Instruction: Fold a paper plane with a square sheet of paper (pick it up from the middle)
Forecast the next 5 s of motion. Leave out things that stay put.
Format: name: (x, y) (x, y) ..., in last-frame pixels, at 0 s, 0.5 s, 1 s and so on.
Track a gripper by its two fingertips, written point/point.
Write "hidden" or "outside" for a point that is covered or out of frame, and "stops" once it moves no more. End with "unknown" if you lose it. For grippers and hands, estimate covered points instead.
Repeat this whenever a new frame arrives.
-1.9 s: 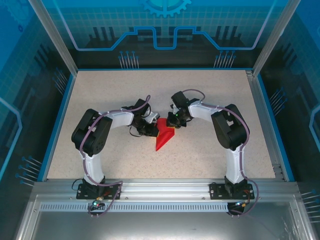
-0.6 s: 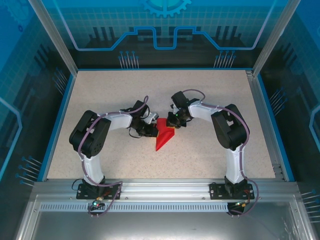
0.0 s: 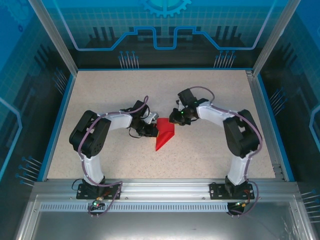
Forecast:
robot's right gripper: (171, 122)/(173, 123) (164, 140)/(164, 140) (156, 144)/(156, 144) (156, 145)/(156, 146) (156, 145)/(157, 145) (155, 149)/(155, 149) (156, 143)/(157, 144) (160, 143)/(161, 143) (162, 140)/(162, 140) (164, 137)/(165, 138) (166, 137)/(167, 137)

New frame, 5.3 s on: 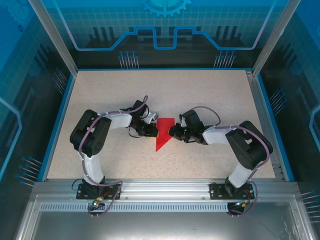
robot's left gripper: (157, 136)/(157, 136) (157, 136)/(157, 136) (157, 136)/(157, 136) (158, 136)/(158, 136) (158, 136)/(158, 136) (155, 133)/(158, 133) (159, 137)/(159, 137) (162, 146)/(162, 145) (159, 150)/(159, 150) stops
robot's right gripper: (169, 133)/(170, 133) (170, 135)/(171, 136) (172, 134)/(173, 134) (173, 132)/(173, 133) (164, 135)/(165, 136) (164, 137)/(165, 137) (164, 137)/(165, 137) (164, 136)/(165, 137) (164, 136)/(165, 136) (165, 134)/(166, 135) (162, 140)/(162, 140)

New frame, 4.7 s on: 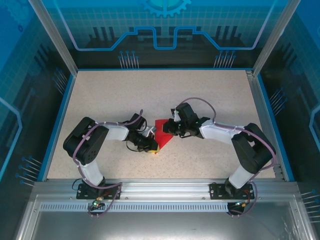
robot's left gripper: (158, 151)/(158, 151) (158, 151)/(158, 151) (158, 151)/(158, 151) (158, 151)/(158, 151) (158, 151)/(158, 151) (158, 151)/(158, 151) (158, 152)/(158, 152) (153, 156)/(154, 156) (154, 147)/(155, 147) (160, 146)/(160, 146) (160, 147)/(160, 147)
robot's right gripper: (163, 130)/(164, 130) (162, 143)/(163, 143) (160, 144)/(161, 144) (164, 140)/(164, 140) (171, 133)/(171, 134) (165, 131)/(166, 131) (163, 140)/(163, 140) stops

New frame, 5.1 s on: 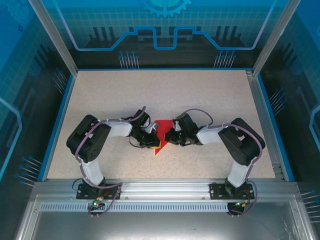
robot's left gripper: (160, 148)/(160, 148) (157, 148)/(158, 148) (156, 136)/(158, 136) (158, 136)/(160, 136) (156, 138)/(157, 137) (156, 138)/(157, 138) (156, 138)/(157, 138) (156, 136)/(158, 135) (148, 129)/(152, 129) (141, 127)/(149, 124) (150, 141)/(159, 142)
robot's right gripper: (165, 139)/(166, 139) (178, 128)/(181, 130) (177, 128)/(185, 131) (170, 132)/(179, 135) (168, 135)/(176, 138) (168, 136)/(174, 139) (165, 132)/(171, 136) (164, 127)/(168, 128) (164, 126)/(165, 126) (168, 126)/(168, 127) (164, 123)/(166, 124)

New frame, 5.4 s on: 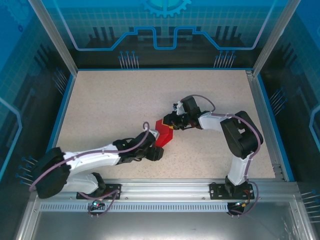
robot's left gripper: (150, 148)/(161, 151) (152, 145)/(162, 149) (153, 146)/(160, 148) (153, 145)/(160, 148) (152, 146)/(159, 149) (152, 146)/(159, 148) (154, 145)/(159, 147) (154, 145)/(159, 147) (153, 146)/(158, 148) (156, 147)/(158, 147) (158, 147)/(160, 147)
robot's right gripper: (162, 123)/(165, 125) (163, 124)/(165, 126) (163, 124)/(165, 126) (163, 125)/(165, 126) (163, 125)/(165, 126) (163, 124)/(165, 125) (163, 124)/(165, 125) (163, 124)/(165, 125) (163, 124)/(164, 125) (163, 125)/(165, 125) (168, 122)/(173, 125)

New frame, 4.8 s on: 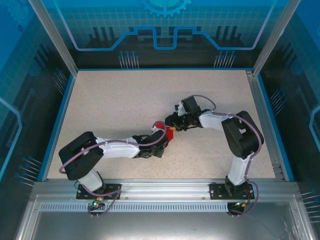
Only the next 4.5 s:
robot's right gripper: (164, 125)/(168, 127) (171, 124)/(175, 126) (163, 134)/(165, 135) (160, 131)/(161, 132) stops

